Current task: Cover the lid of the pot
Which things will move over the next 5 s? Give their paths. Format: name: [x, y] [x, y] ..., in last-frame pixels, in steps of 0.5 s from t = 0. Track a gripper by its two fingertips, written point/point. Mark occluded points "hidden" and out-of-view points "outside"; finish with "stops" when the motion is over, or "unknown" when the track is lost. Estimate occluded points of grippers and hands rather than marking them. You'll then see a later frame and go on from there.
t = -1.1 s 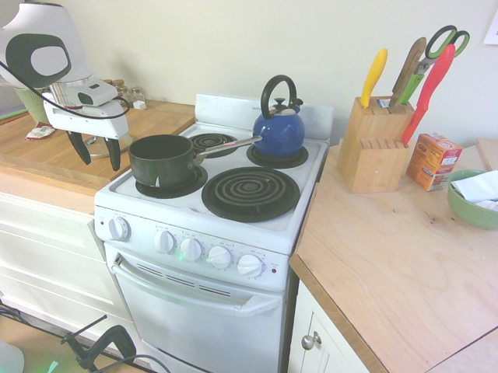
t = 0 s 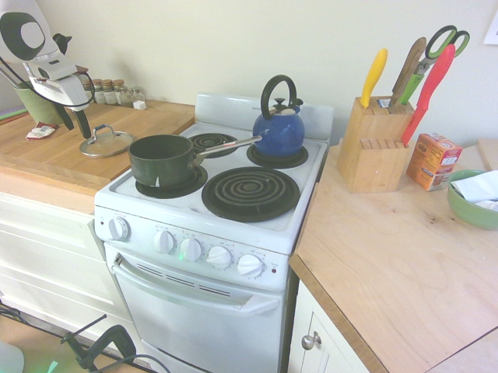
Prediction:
glass pot lid: [107, 143] [107, 143] [107, 143] [107, 143] [107, 143] [105, 132] [102, 115] [126, 120] [150, 126] [152, 138] [158, 142]
gripper: [86, 135]/[70, 128] [97, 131]/[90, 122] [107, 134]/[101, 125] [102, 134]/[97, 128] [100, 135]/[98, 132] [101, 133]/[101, 133] [101, 105]/[101, 105] [134, 83]/[134, 83] [153, 109]/[153, 109] [152, 126]/[152, 126] [155, 130]/[155, 130]

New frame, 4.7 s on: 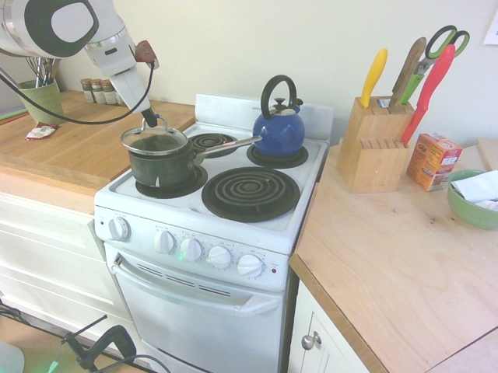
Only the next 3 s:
gripper: [152, 124]/[152, 124] [158, 132]/[158, 132] [148, 126]/[148, 126] [155, 125]/[155, 125] [158, 130]/[158, 130] [156, 135]/[156, 135] [156, 136]/[155, 134]

